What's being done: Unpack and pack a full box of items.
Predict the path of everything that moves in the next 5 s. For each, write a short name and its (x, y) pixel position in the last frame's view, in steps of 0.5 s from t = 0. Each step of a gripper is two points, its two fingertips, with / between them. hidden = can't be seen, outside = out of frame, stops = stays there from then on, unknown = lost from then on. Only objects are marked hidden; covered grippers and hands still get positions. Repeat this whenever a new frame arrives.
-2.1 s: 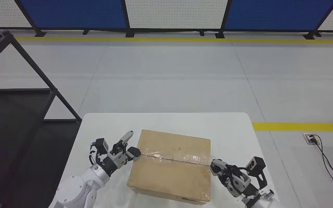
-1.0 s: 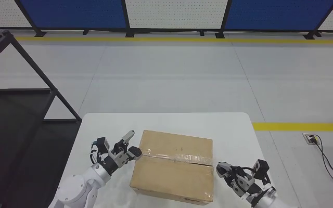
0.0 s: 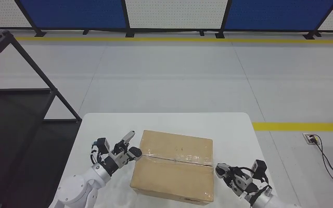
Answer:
robot's left gripper: (139, 152)/(132, 131) (139, 152)/(133, 131) (139, 152)/(133, 131) (139, 152)/(132, 131) (133, 145)/(118, 126) (128, 142)/(106, 123) (127, 145)/(103, 127) (129, 147)/(107, 129) (127, 148)/(103, 132) (128, 146)/(104, 130) (129, 145)/(106, 129)
robot's right gripper: (218, 163)/(218, 163) (218, 165)/(218, 166) (222, 157)/(217, 176) (236, 149)/(222, 172) (246, 149)/(220, 166) (220, 139)/(202, 160) (182, 141)/(180, 164) (174, 143)/(175, 165) (162, 138)/(168, 160) (169, 139)/(176, 160) (186, 139)/(189, 160)

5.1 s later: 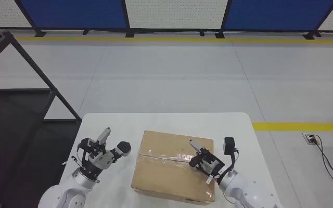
robot's left gripper: (129, 145)/(107, 128) (131, 145)/(109, 127) (132, 145)/(112, 127) (133, 145)/(114, 127) (139, 145)/(123, 126) (150, 153)/(148, 135) (141, 150)/(135, 131) (120, 142)/(101, 126) (96, 141)/(63, 132) (92, 139)/(57, 130) (92, 139)/(57, 131)
robot's right gripper: (192, 139)/(193, 160) (215, 141)/(209, 162) (227, 144)/(218, 164) (224, 146)/(216, 167) (239, 142)/(222, 160) (234, 143)/(219, 160) (226, 142)/(212, 160) (171, 140)/(170, 161) (143, 136)/(150, 160) (136, 135)/(142, 158) (136, 136)/(144, 158)

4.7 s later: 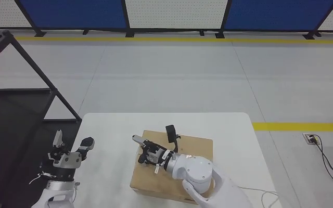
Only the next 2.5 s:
robot's right gripper: (134, 134)/(141, 157) (141, 136)/(149, 159) (164, 138)/(167, 160) (203, 140)/(197, 163) (274, 161)/(247, 176) (278, 164)/(249, 178)

